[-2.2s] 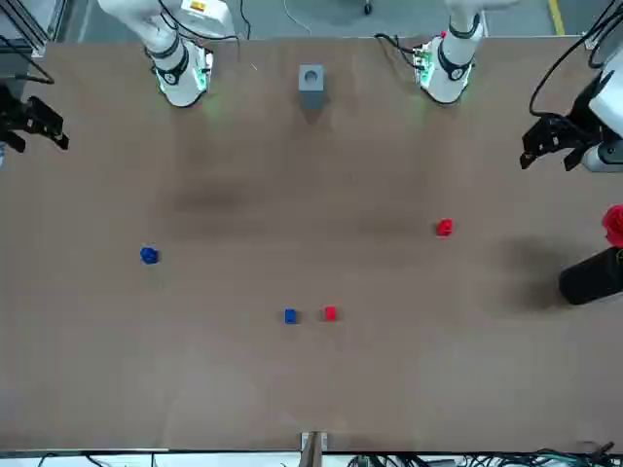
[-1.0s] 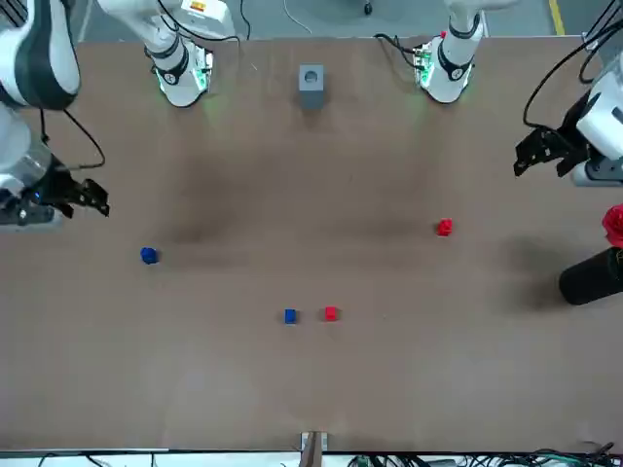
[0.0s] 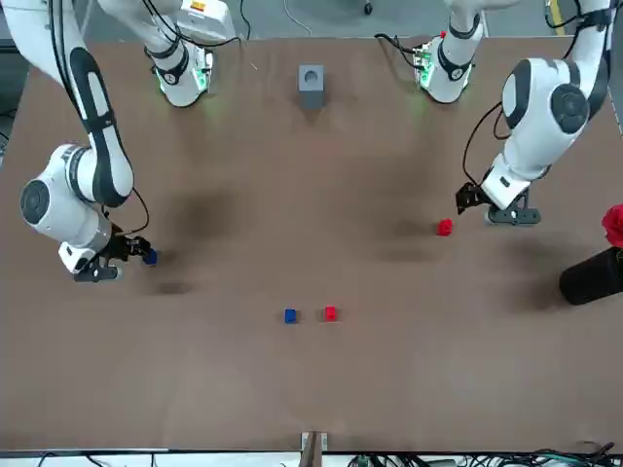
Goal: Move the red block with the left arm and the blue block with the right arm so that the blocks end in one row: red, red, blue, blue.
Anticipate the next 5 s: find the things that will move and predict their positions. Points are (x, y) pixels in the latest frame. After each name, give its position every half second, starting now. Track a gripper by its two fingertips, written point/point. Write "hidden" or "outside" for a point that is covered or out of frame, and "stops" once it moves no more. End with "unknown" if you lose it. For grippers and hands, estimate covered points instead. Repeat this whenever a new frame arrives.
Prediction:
blue block: (149, 256) (149, 256) (149, 256) (149, 256) (150, 256) (151, 256) (152, 256) (159, 259) (172, 268) (184, 275) (196, 282)
red block: (444, 228) (444, 228) (444, 228) (444, 228) (444, 228) (444, 229) (445, 230) (446, 235) (441, 242) (432, 253) (421, 268)
left gripper: (152, 257)/(128, 260) (154, 259)/(132, 260) (155, 260)/(136, 261) (154, 258)/(140, 260) (152, 254)/(144, 260) (152, 253)/(147, 261) (153, 253)/(148, 261) (160, 255)/(155, 264) (173, 264)/(168, 272) (186, 271)/(180, 279) (199, 278)/(192, 286)
right gripper: (459, 213)/(490, 214) (444, 222)/(468, 224) (436, 227)/(456, 229) (437, 226)/(453, 228) (439, 223)/(452, 227) (440, 225)/(452, 229) (441, 226)/(453, 230) (443, 231)/(454, 234) (437, 237)/(449, 241) (428, 248)/(440, 252) (418, 262)/(430, 267)

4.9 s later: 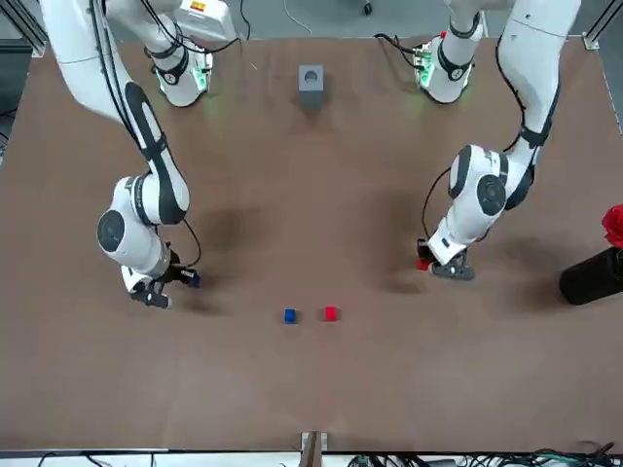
blue block: (193, 280) (207, 287) (216, 290) (226, 295) (235, 301) (243, 308) (251, 310) stops
red block: (423, 264) (411, 285) (397, 297) (388, 302) (378, 307) (370, 312) (367, 317) stops
left gripper: (196, 276)/(189, 284) (209, 284)/(203, 291) (219, 286)/(212, 294) (230, 293)/(224, 300) (241, 300)/(234, 307) (251, 306)/(243, 313) (259, 307)/(251, 315) (260, 310)/(252, 318) (262, 312)/(253, 319) (264, 313)/(253, 319) (268, 317)/(249, 318)
right gripper: (421, 258)/(432, 263) (409, 279)/(420, 284) (393, 292)/(405, 296) (383, 297)/(395, 301) (372, 302)/(385, 307) (364, 306)/(377, 312) (360, 311)/(374, 317) stops

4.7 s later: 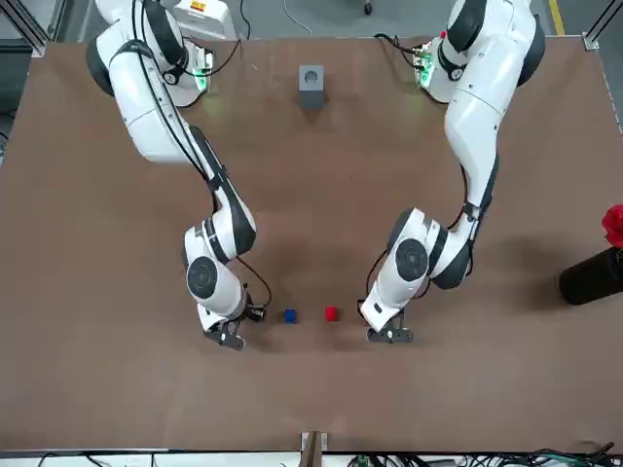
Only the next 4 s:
left gripper: (265, 314)/(252, 319) (270, 319)/(247, 317) (240, 300)/(212, 294) (186, 256)/(153, 250) (125, 205)/(88, 201) (76, 168)/(35, 167) (58, 155)/(14, 157) (60, 150)/(16, 153) (60, 150)/(16, 153)
right gripper: (361, 312)/(378, 318) (360, 312)/(379, 318) (358, 315)/(383, 318) (400, 293)/(432, 295) (453, 265)/(492, 266) (496, 227)/(539, 229) (517, 195)/(561, 198) (522, 191)/(566, 194) (521, 188)/(565, 189)

